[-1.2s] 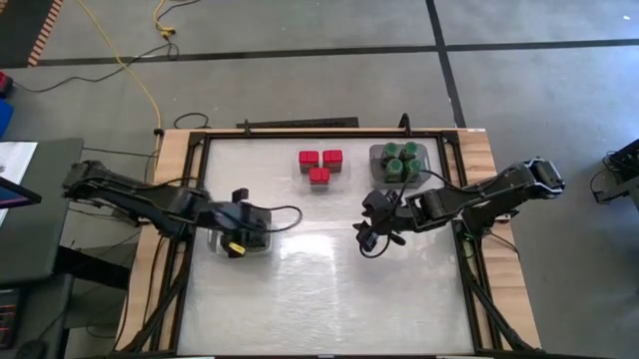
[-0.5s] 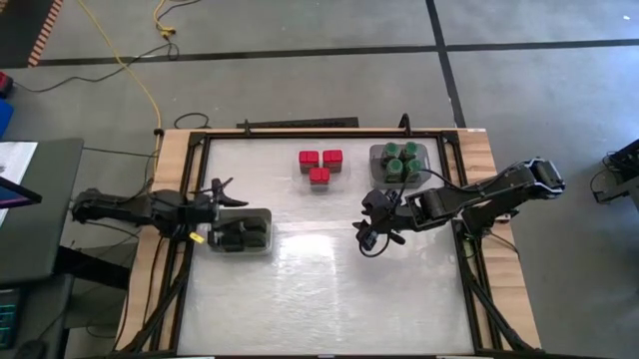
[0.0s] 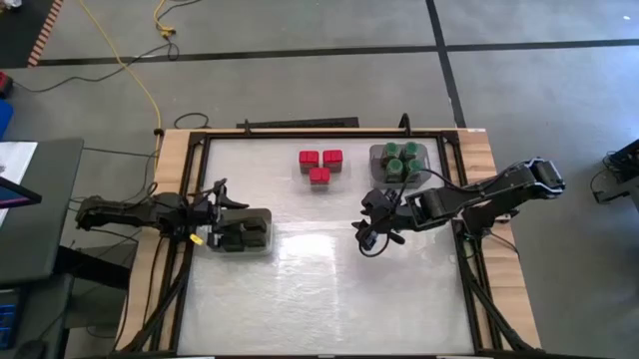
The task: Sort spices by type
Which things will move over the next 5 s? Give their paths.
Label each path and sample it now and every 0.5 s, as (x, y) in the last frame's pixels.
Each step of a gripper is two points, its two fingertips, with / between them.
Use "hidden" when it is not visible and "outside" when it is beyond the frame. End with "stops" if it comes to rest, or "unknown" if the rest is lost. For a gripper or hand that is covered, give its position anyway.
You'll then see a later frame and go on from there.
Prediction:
robot's right gripper: (351, 225)/(361, 212) (359, 226)/(368, 213) (365, 231)/(370, 217) (381, 230)/(383, 217) (392, 224)/(390, 209) (402, 217)/(399, 201) (400, 218)/(399, 204) (398, 223)/(396, 207) (394, 226)/(393, 211) stops

